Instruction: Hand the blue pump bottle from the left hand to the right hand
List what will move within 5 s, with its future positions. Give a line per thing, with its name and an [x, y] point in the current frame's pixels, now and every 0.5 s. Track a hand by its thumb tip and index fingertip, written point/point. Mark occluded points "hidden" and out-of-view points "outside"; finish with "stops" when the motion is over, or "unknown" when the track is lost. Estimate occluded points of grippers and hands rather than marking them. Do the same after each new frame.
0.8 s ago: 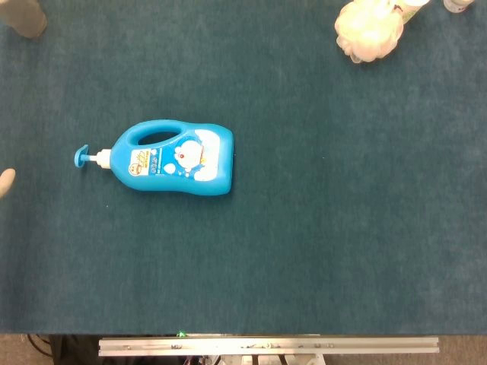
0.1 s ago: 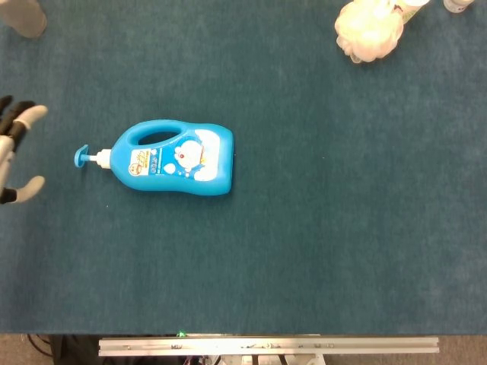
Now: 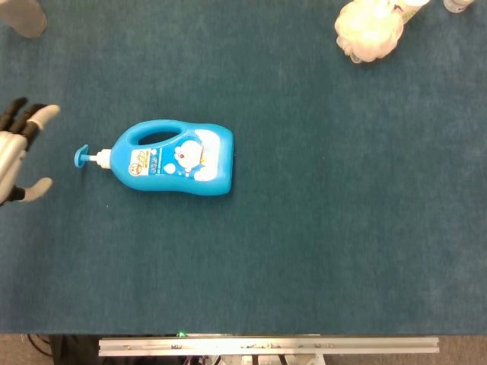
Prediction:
blue pump bottle: [169, 158] [169, 158] [169, 158] [169, 158] [177, 156] [182, 152] [178, 141] [186, 146] [207, 158] [225, 163] [237, 162]
left hand: [50, 181]/[59, 109] [67, 178]/[78, 123] [85, 174]/[95, 137] [101, 176]/[109, 142] [114, 175]/[117, 146] [122, 170]/[122, 145] [113, 151]/[113, 128] [115, 149]/[118, 127] [132, 155]/[138, 133] [149, 156]/[157, 135] [164, 154]/[171, 134]
right hand: outside outside outside outside outside outside outside [409, 145]/[401, 98] [366, 141]/[354, 96] [308, 135]/[293, 94] [263, 134]/[247, 97]

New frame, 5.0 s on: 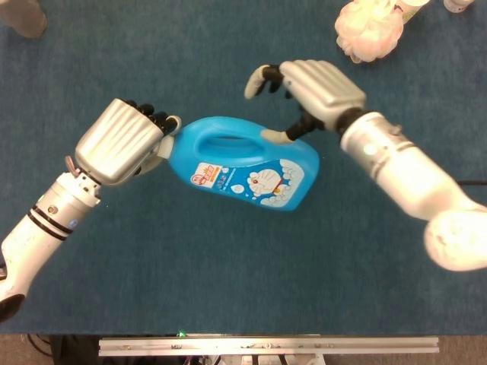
blue pump bottle: [237, 162] [227, 150] [230, 152] [227, 150] [224, 147] [224, 146] [224, 148] [222, 147] [224, 145] [232, 140] [238, 127]
left hand: [164, 154]/[171, 134] [168, 151]/[179, 133] [172, 153]/[183, 135] [173, 151]/[185, 133] [172, 149]/[185, 131] [172, 149]/[186, 131] [171, 151]/[186, 133] [165, 153]/[181, 133] [156, 152]/[172, 131] [144, 145]/[165, 113] [123, 138]/[153, 71]
right hand: [263, 134]/[247, 97] [244, 133]/[230, 97] [247, 138]/[232, 103] [241, 134]/[225, 99] [237, 133]/[222, 98] [240, 139]/[223, 105] [236, 144]/[219, 111] [231, 140]/[216, 114] [228, 131]/[217, 112] [231, 120]/[223, 102] [238, 110]/[230, 90]

